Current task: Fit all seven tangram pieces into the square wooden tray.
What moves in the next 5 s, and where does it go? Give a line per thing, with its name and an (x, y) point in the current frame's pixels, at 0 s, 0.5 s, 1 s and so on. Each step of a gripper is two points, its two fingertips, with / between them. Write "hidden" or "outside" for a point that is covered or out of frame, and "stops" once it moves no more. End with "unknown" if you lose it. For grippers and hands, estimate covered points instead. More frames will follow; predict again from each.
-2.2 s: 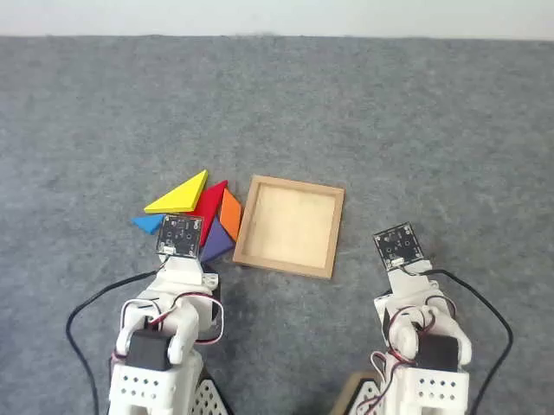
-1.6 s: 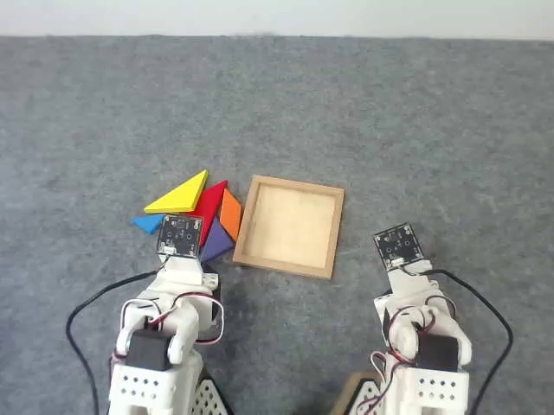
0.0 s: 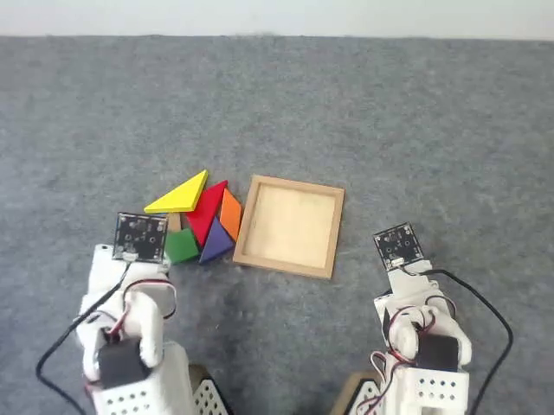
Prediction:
yellow large triangle: (181, 196) (181, 196) (181, 196) (181, 195) (180, 194) (177, 193) (167, 195) (157, 205) (156, 217) (161, 216) (168, 214)
left gripper: (149, 247)/(136, 247) (164, 213)/(147, 206) (198, 215)/(176, 201) (196, 207)/(173, 190) (190, 200)/(169, 181) (187, 193)/(164, 177) (187, 193)/(161, 179) (181, 197)/(155, 182) (170, 196)/(145, 180) (167, 204)/(132, 203) (175, 206)/(132, 213)

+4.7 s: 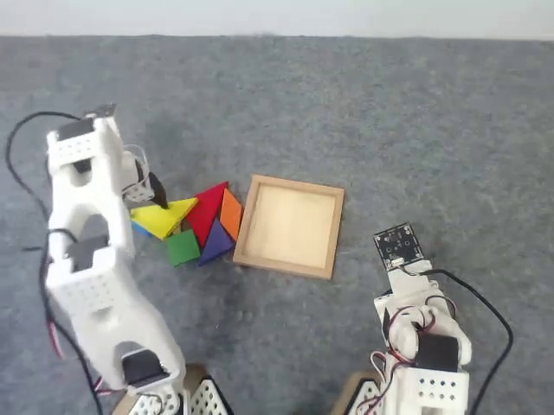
yellow large triangle: (164, 216) (171, 213) (191, 195) (200, 194) (199, 196) (198, 195) (197, 193) (194, 188) stops
red large triangle: (204, 211) (204, 211) (204, 211) (202, 218) (201, 222) (201, 223) (201, 224) (201, 231) stops
left gripper: (166, 207)/(126, 213) (180, 205)/(135, 213) (199, 186)/(155, 198) (209, 183)/(166, 192) (205, 178)/(164, 175) (201, 189)/(165, 176) (198, 203)/(167, 182) (198, 205)/(169, 182) (201, 194)/(166, 197) (217, 176)/(169, 202) (220, 176)/(172, 200)

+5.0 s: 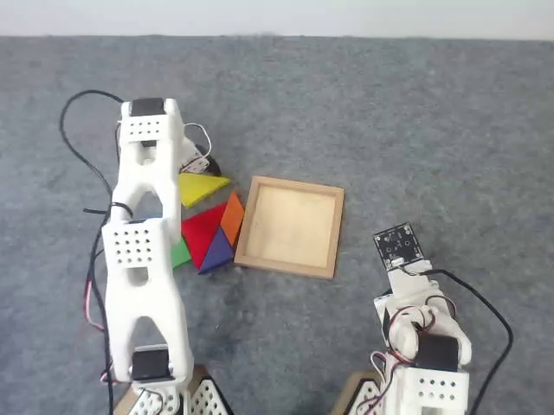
yellow large triangle: (194, 186) (197, 212) (197, 212) (197, 212) (198, 211) (202, 205) (203, 201) (203, 201) (203, 204) (222, 210) (231, 216)
red large triangle: (201, 231) (197, 255) (196, 255) stops
orange parallelogram: (232, 219) (218, 267) (218, 267) (218, 267) (218, 267) (218, 267) (218, 267) (218, 267) (218, 267) (218, 270) (220, 273)
purple medium triangle: (216, 252) (187, 290) stops
green square: (174, 252) (160, 259) (160, 259) (160, 259) (160, 259) (160, 259) (160, 259) (160, 259) (160, 259) hidden hidden
left gripper: (220, 176)/(172, 200) (195, 174)/(163, 186) (198, 164)/(160, 165) (216, 218)/(175, 218) (215, 226)/(176, 231) (220, 217)/(177, 219) (202, 204)/(159, 205) (212, 203)/(170, 203) (217, 207)/(176, 205) (238, 215)/(197, 205) (246, 221)/(206, 207)

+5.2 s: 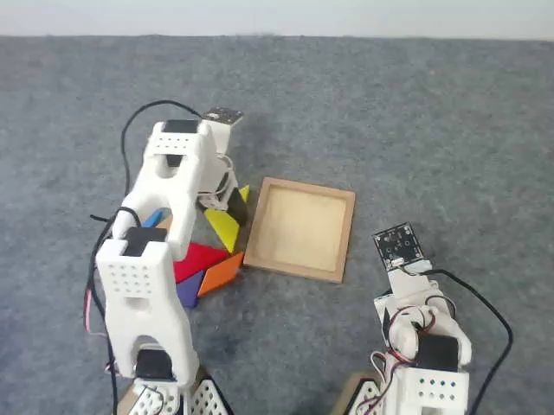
left gripper: (243, 224)/(203, 210) (232, 210)/(192, 200) (222, 196)/(181, 190) (221, 200)/(181, 194) (228, 216)/(188, 208) (229, 215)/(189, 207) (220, 210)/(181, 202) (226, 207)/(181, 201) (226, 192)/(182, 187) (230, 219)/(185, 208) (241, 228)/(197, 214)

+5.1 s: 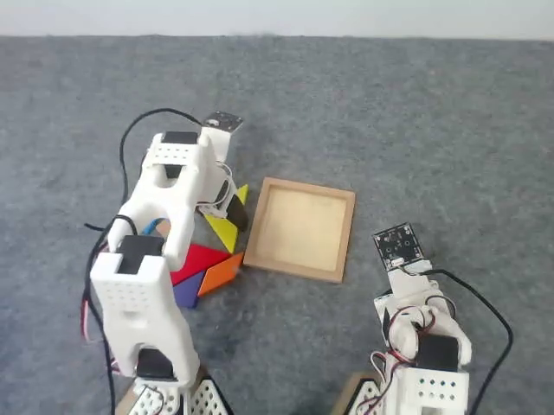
yellow large triangle: (228, 217) (225, 217) (222, 217) (221, 216) (220, 215) (229, 221) (239, 229) (250, 237) (276, 250) (278, 251) (269, 239)
orange parallelogram: (221, 274) (221, 274) (221, 274) (221, 274) (221, 274) (222, 278) (223, 282) (224, 286) stops
square wooden tray: (300, 230) (300, 230) (300, 230) (300, 230) (300, 230) (305, 232) (311, 236) (317, 239) (340, 246) (341, 246) (345, 248)
left gripper: (244, 229)/(199, 214) (236, 224)/(197, 212) (228, 219)/(195, 209) (226, 224)/(192, 215) (231, 225)/(194, 213) (237, 228)/(203, 216) (243, 233)/(214, 220) (248, 237)/(224, 225) (278, 251)/(259, 239) (281, 249)/(263, 239) (280, 246)/(266, 236)

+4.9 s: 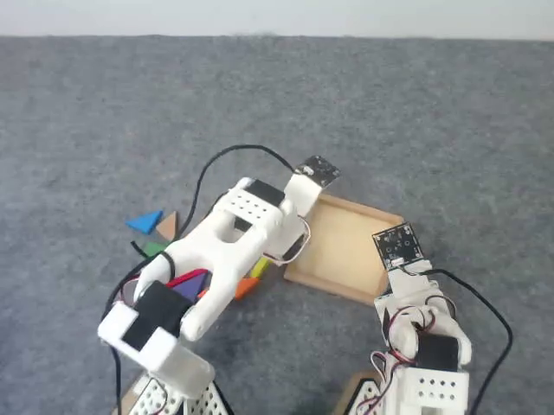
yellow large triangle: (267, 243) (274, 221) (310, 233) (316, 240) (318, 242) (315, 243) (304, 251) (296, 245) (293, 242) (291, 242) (287, 220)
square wooden tray: (345, 248) (345, 249) (345, 249) (345, 249) (345, 249) (343, 250) (332, 252) (324, 243) (323, 240) (320, 240) (313, 215)
left gripper: (279, 250)/(265, 240) (286, 228)/(272, 220) (323, 237)/(308, 228) (331, 240)/(311, 229) (337, 243)/(314, 230) (333, 241)/(310, 228) (300, 218)/(280, 208) (287, 208)/(268, 198) (285, 202)/(266, 193) (287, 212)/(267, 202) (276, 190)/(255, 181)

